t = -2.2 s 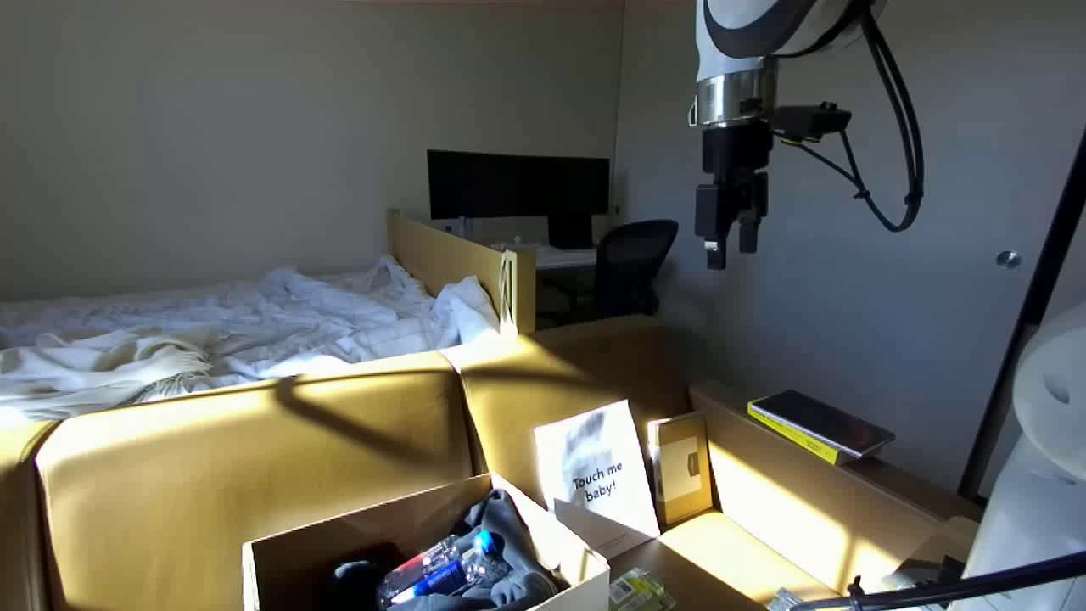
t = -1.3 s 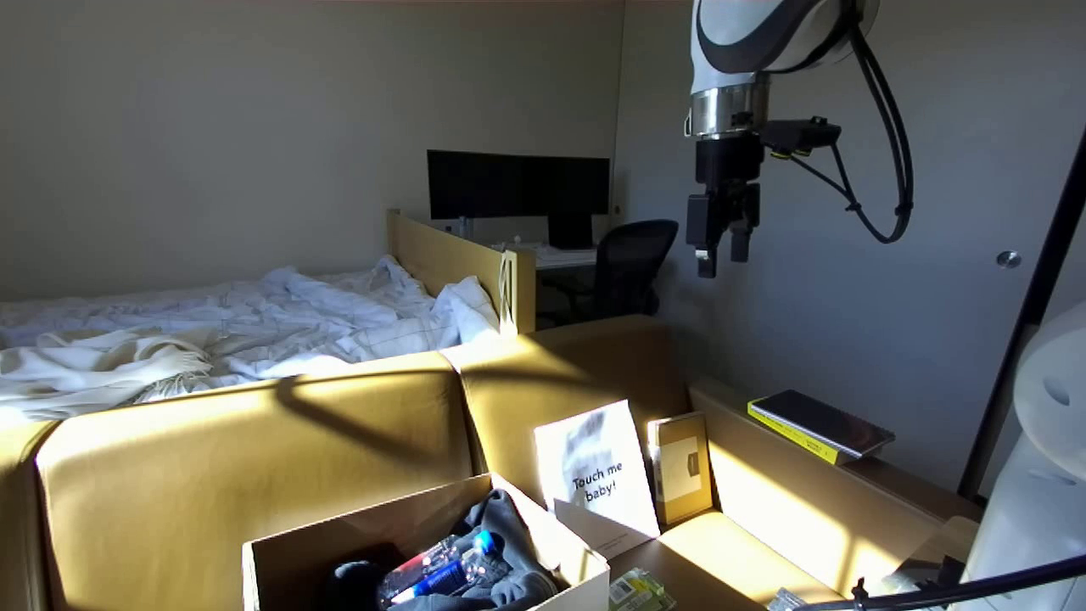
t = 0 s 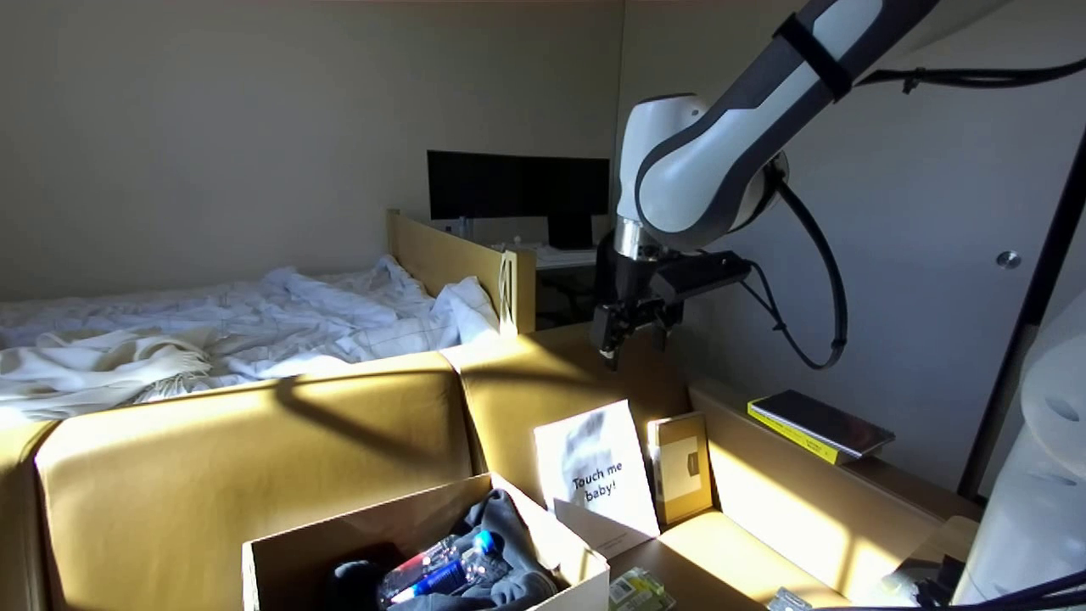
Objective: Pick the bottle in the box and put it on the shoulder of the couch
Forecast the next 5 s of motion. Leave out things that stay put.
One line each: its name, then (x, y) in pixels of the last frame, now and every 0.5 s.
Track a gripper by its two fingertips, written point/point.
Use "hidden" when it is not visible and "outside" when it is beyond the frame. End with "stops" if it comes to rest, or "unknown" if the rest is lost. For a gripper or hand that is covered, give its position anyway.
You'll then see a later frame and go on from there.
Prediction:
clear water bottle with blue cap: (440, 570) (440, 570) (440, 570) (440, 570) (440, 570) (440, 570) (440, 570) (439, 571) (434, 577) (428, 580) (418, 576)
gripper: (657, 351)/(613, 368) (565, 402)/(510, 418) (562, 410)/(506, 426) (520, 461)/(457, 464) (466, 549)/(402, 533) (466, 547)/(402, 529) (508, 571)/(459, 545) (503, 558)/(464, 524) (501, 581)/(466, 544) (482, 577)/(463, 558) (475, 574)/(469, 569)

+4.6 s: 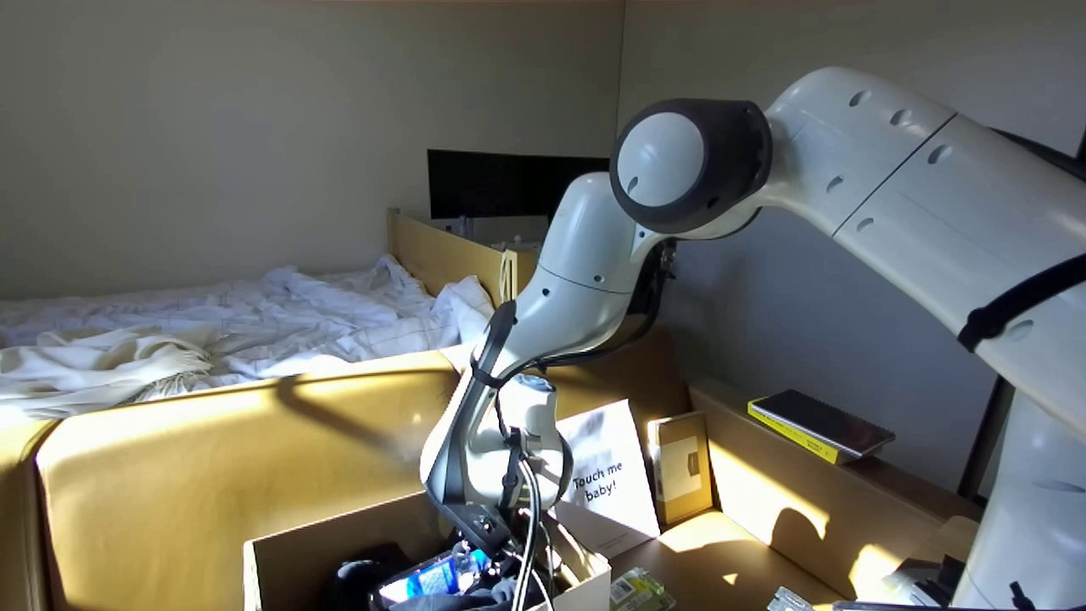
clear water bottle with blue cap: (429, 579) (416, 576) (404, 574) (397, 576) (396, 577) (405, 574) (413, 571) stops
gripper: (483, 578)/(468, 563) (467, 569)/(464, 566) (451, 535)/(446, 533) (405, 554)/(399, 553) (401, 527)/(390, 525) (463, 544)/(420, 541) (507, 560)/(450, 546) (472, 557)/(422, 534) (457, 558)/(416, 537) (475, 548)/(428, 523) (480, 548)/(429, 521)

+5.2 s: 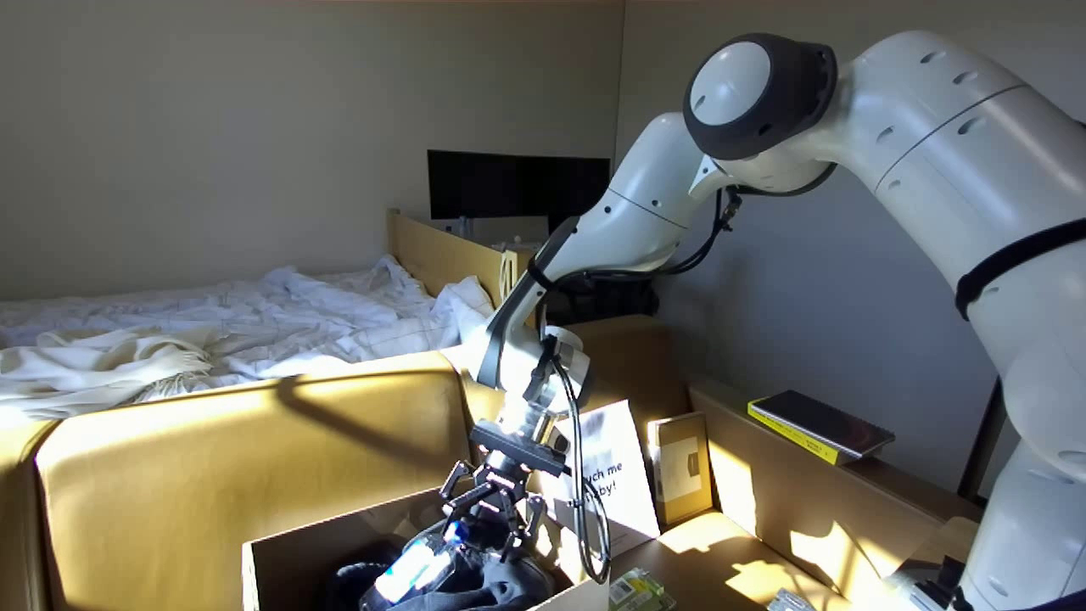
gripper: (500, 560)/(447, 536) (484, 569)/(432, 546) (481, 557)/(431, 535) (478, 537)/(430, 515) (487, 540)/(440, 518) (494, 537)/(447, 519) (480, 578)/(425, 564) (476, 589)/(411, 586) (466, 568)/(395, 571) (521, 555)/(458, 557) (528, 573)/(467, 573)

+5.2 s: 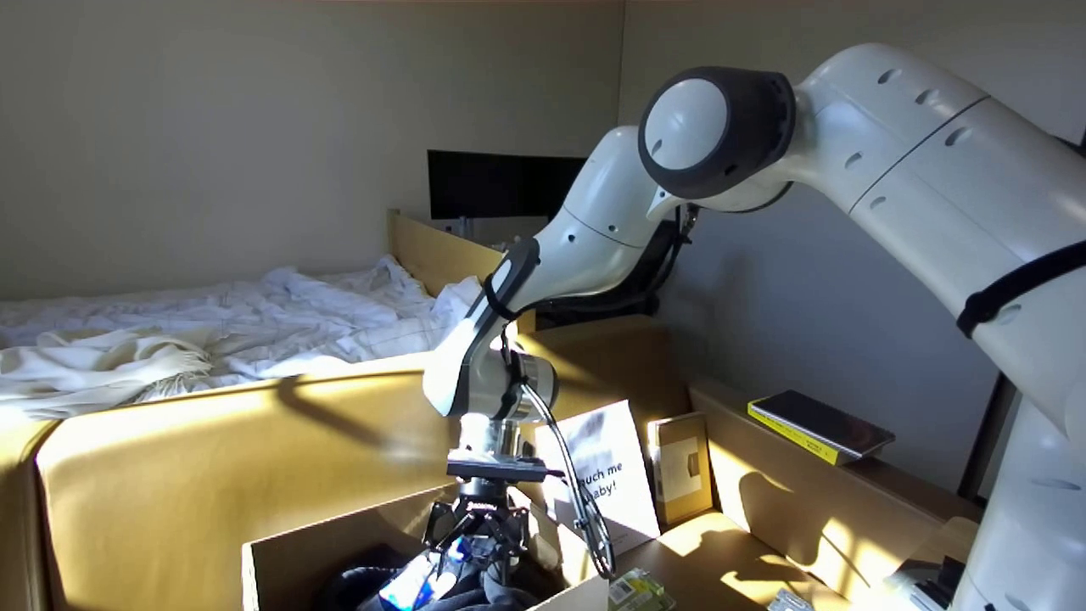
gripper: (503, 584)/(442, 583) (483, 584)/(424, 581) (472, 525)/(417, 524) (480, 508)/(424, 508) (496, 546)/(440, 544) (470, 556)/(414, 551) (469, 535)/(416, 530) (482, 549)/(438, 542) (457, 548)/(438, 543) (420, 546)/(412, 543) (437, 546)/(403, 534)

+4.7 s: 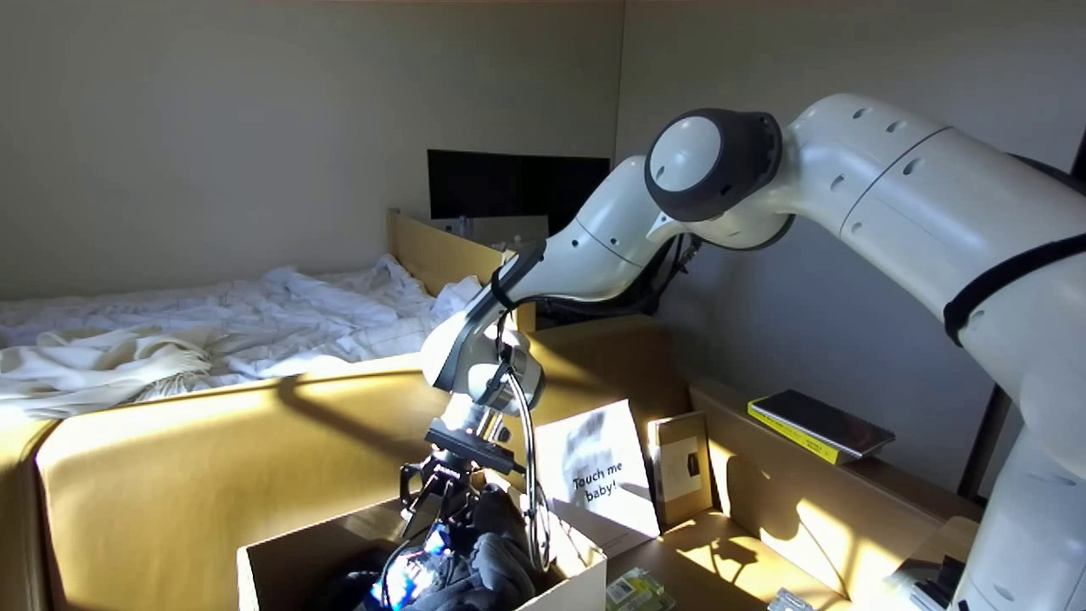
clear water bottle with blue cap: (411, 574) (411, 574) (416, 574) (416, 574) (414, 573) (411, 572) (421, 514) (434, 441) (568, 307) (671, 285) (753, 309)
gripper: (425, 545)/(405, 537) (451, 559)/(404, 543) (463, 576)/(408, 557) (468, 560)/(419, 540) (456, 558)/(430, 548) (450, 552)/(430, 543) (449, 507)/(426, 505) (456, 391)/(432, 395) (571, 257)/(550, 266) (682, 241)/(663, 248) (767, 266)/(747, 271)

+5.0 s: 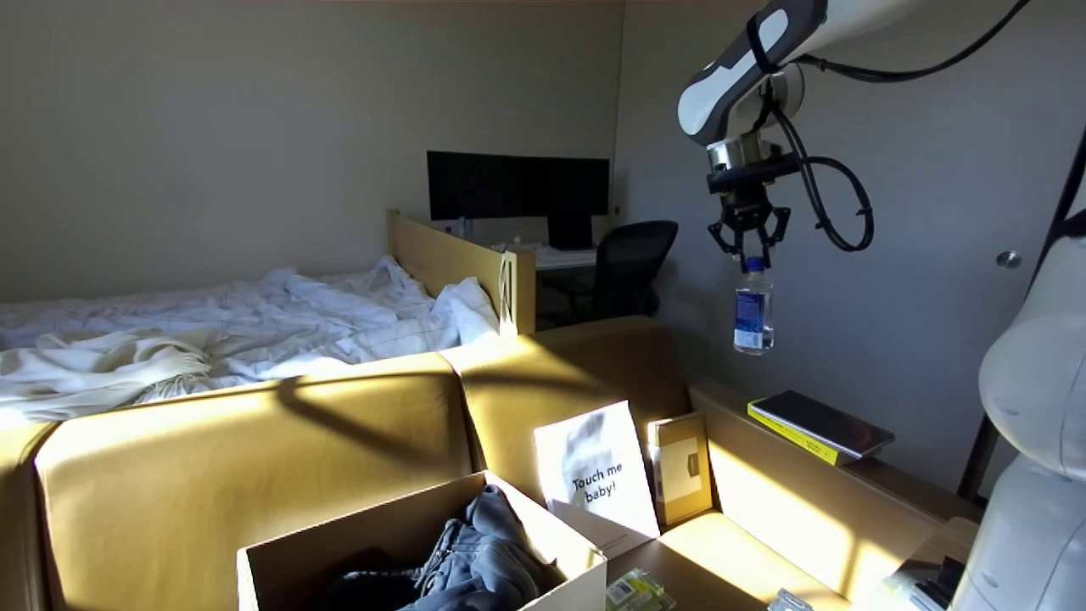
clear water bottle with blue cap: (753, 309) (732, 315) (736, 306) (742, 298) (742, 317) (743, 337) (741, 344) (735, 355) (731, 365) stops
gripper: (767, 266)/(747, 271) (736, 275)/(717, 281) (753, 262)/(734, 266) (751, 265)/(734, 265) (749, 298)/(736, 296) (754, 305)/(740, 305) (750, 314)/(737, 314) (742, 327)/(729, 326) (739, 334)/(726, 334) (743, 333)/(722, 333) (749, 326)/(716, 325)

